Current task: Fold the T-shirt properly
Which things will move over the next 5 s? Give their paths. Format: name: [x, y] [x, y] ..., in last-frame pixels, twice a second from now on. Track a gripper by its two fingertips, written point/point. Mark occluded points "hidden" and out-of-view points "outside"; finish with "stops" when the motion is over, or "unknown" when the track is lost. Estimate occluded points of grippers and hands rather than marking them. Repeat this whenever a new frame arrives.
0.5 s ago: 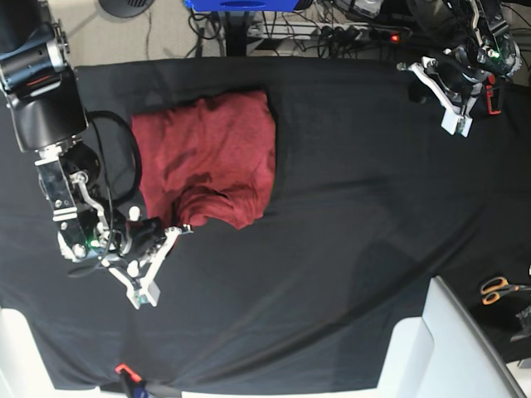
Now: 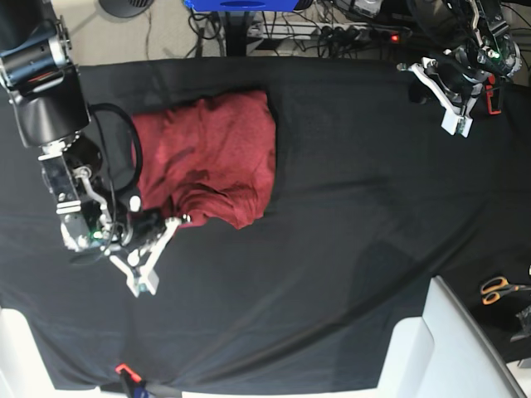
robot's left gripper: [414, 100]/[414, 100] [414, 99]/[413, 99] [400, 100]/[400, 100] [407, 93]/[407, 93] [407, 93]/[407, 92] [407, 93]/[407, 93] [407, 93]/[407, 93] [408, 94]/[408, 94] [374, 4]/[373, 4] outside [329, 6]/[329, 6]
robot's right gripper: [168, 243]/[167, 243] [197, 265]/[173, 272] [244, 218]/[222, 233] [262, 218]/[241, 232] [247, 222]/[239, 227] [271, 225]/[270, 226] [282, 220]/[263, 232] [197, 213]/[197, 214] [90, 67]/[89, 67] outside [131, 8]/[130, 8]

